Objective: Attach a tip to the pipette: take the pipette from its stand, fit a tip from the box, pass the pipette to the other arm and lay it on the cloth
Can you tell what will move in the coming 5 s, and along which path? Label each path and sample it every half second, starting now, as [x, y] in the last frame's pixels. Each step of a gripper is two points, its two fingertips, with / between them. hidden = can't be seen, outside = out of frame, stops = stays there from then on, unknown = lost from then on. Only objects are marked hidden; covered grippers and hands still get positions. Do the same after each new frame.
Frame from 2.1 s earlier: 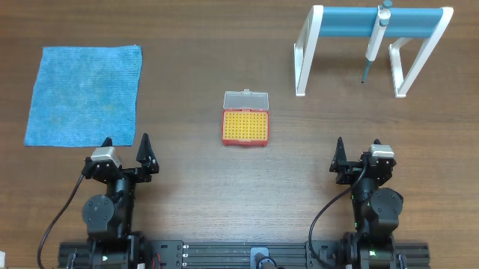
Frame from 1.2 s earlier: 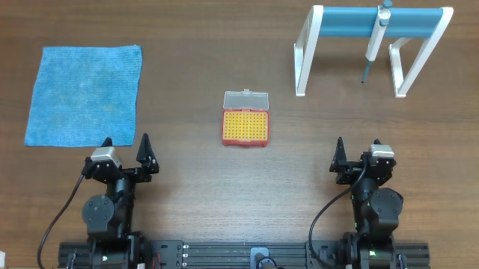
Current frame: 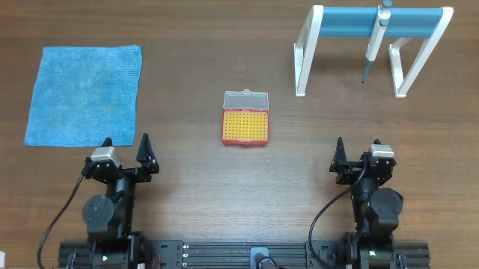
white and blue pipette: [376, 39] [376, 39] [376, 39] [376, 39] [376, 39] [376, 39] [376, 39] [377, 39] [378, 37] [364, 51] [332, 90]
robot's right gripper: [340, 139]/[374, 140] [339, 129]/[377, 132] [338, 77]/[377, 76] [349, 58]/[387, 56] [352, 54]/[392, 53] [353, 51]/[393, 50] [354, 49]/[393, 50] [370, 50]/[375, 50] [369, 50]/[372, 50] [367, 42]/[370, 42] [333, 105]/[336, 104]

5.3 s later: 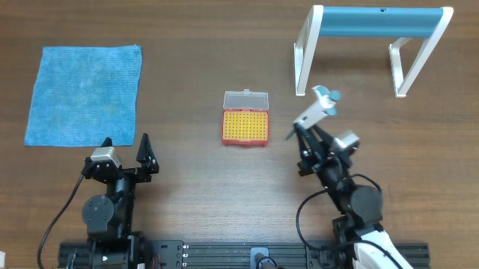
white and blue pipette: [313, 114] [266, 93] [246, 90] [243, 91] [243, 95] [239, 99] stops
robot's right gripper: [300, 122]/[302, 120] [256, 99]/[259, 98] [242, 98]/[244, 96] [241, 100]/[243, 99] [243, 103]/[245, 101] [239, 107]/[241, 106] [237, 106]/[239, 105] [237, 107]/[239, 105] [237, 107]/[239, 105] [239, 110]/[241, 109] [239, 111]/[240, 109]

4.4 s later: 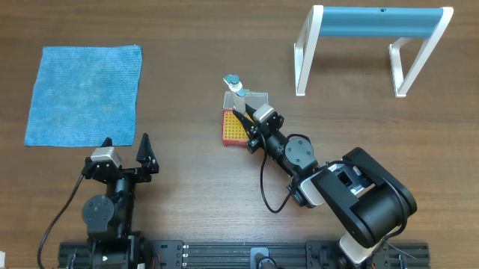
white and blue pipette: [239, 100] [240, 101] [239, 98] [238, 95] [234, 91] [216, 103] [197, 121] [209, 117] [222, 113] [228, 112] [231, 113]
yellow pipette tip: [243, 124] [243, 124] [243, 124] [243, 124] [242, 126] [233, 151] [224, 183] [232, 184] [240, 185] [244, 186] [245, 187]
robot's left gripper: [110, 135]/[143, 132] [110, 135]/[143, 132] [110, 135]/[143, 132] [110, 135]/[143, 132] [110, 135]/[143, 132] [110, 135]/[143, 132] [110, 135]/[143, 132] [125, 135]/[149, 132] [153, 133]/[158, 134] [188, 79]/[191, 84] [242, 82]/[242, 95]
robot's right gripper: [238, 109]/[240, 107] [239, 111]/[241, 109] [238, 109]/[240, 108] [238, 104]/[240, 103] [238, 93]/[240, 91] [218, 149]/[219, 147] [198, 140]/[198, 138] [199, 134]/[199, 132] [222, 136]/[223, 135] [230, 133]/[230, 132] [230, 133]/[230, 132]

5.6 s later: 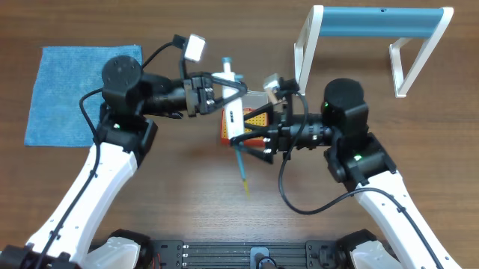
white and blue pipette: [234, 114] [139, 118] [83, 102] [75, 90] [82, 90] [85, 90] [85, 92] [81, 92] stops
yellow pipette tip: [246, 189] [162, 190] hidden hidden hidden hidden hidden hidden hidden hidden [76, 144]
robot's left gripper: [246, 82]/[246, 83] [143, 110]/[146, 105] [62, 54]/[69, 53] [73, 65]/[80, 65] [83, 68]/[89, 68] [86, 70]/[92, 70] [82, 69]/[98, 70] [58, 71]/[90, 70] [14, 37]/[59, 30] [62, 171]/[110, 164] [92, 192]/[127, 181]
robot's right gripper: [232, 141]/[239, 123] [311, 94]/[319, 89] [303, 113]/[316, 120] [308, 120]/[327, 129] [306, 120]/[325, 130] [303, 122]/[322, 130] [304, 120]/[323, 129] [305, 112]/[324, 119] [347, 96]/[378, 101] [377, 146]/[421, 152] [371, 174]/[416, 181]

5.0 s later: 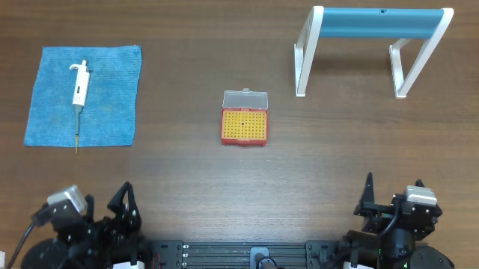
robot's left gripper: [92, 192]/[127, 181] [105, 185]/[137, 172] [100, 154]/[134, 148] [105, 125]/[144, 127] [121, 133]/[156, 135] stops
robot's right gripper: [371, 174]/[416, 181] [372, 184]/[415, 193] [372, 184]/[415, 193] [372, 184]/[415, 193] [372, 184]/[415, 193] [372, 184]/[415, 193] [366, 181]/[415, 187] [328, 142]/[368, 138] [336, 136]/[378, 134] [334, 139]/[375, 136] [334, 139]/[375, 136]

